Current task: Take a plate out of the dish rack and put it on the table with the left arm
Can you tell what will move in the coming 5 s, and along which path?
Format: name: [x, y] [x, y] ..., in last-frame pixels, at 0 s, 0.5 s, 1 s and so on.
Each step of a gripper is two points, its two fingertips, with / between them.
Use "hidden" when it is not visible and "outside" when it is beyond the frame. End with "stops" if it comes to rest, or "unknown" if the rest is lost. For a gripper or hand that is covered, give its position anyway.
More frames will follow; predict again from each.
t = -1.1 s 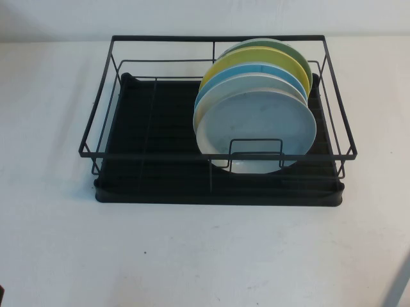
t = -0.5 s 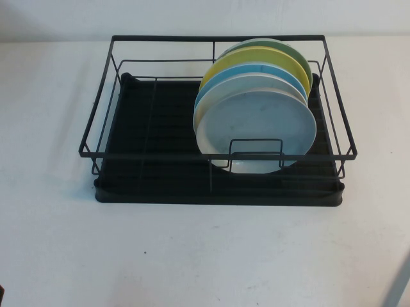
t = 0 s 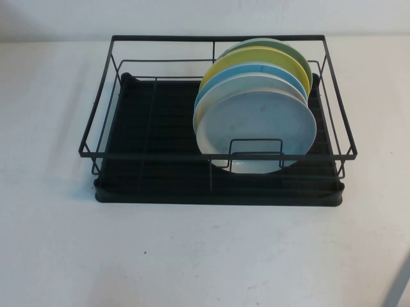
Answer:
grey plate: [256, 131] [256, 131] [256, 131] [256, 131] [256, 131] [256, 131] [256, 131] [256, 131] [256, 131] [263, 110] [277, 59]
robot's left gripper: outside outside outside outside outside [67, 117]/[67, 117] [200, 68]/[213, 98] [249, 86]/[261, 118] [249, 90]/[260, 120] [254, 94]/[256, 99] [245, 5]/[249, 11]

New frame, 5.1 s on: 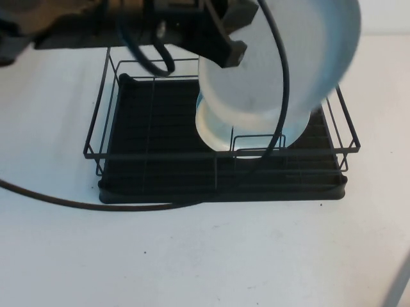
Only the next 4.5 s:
grey plate: [279, 49] [250, 132] [220, 215] [205, 252] [200, 257] stops
robot's left gripper: [243, 6]/[249, 10] [239, 200]/[243, 202] [173, 236]/[177, 235] [130, 234]/[156, 233] [111, 175]/[122, 176] [58, 162]/[58, 162] [21, 235]/[21, 235] [17, 238]/[17, 238] [13, 273]/[13, 273] outside

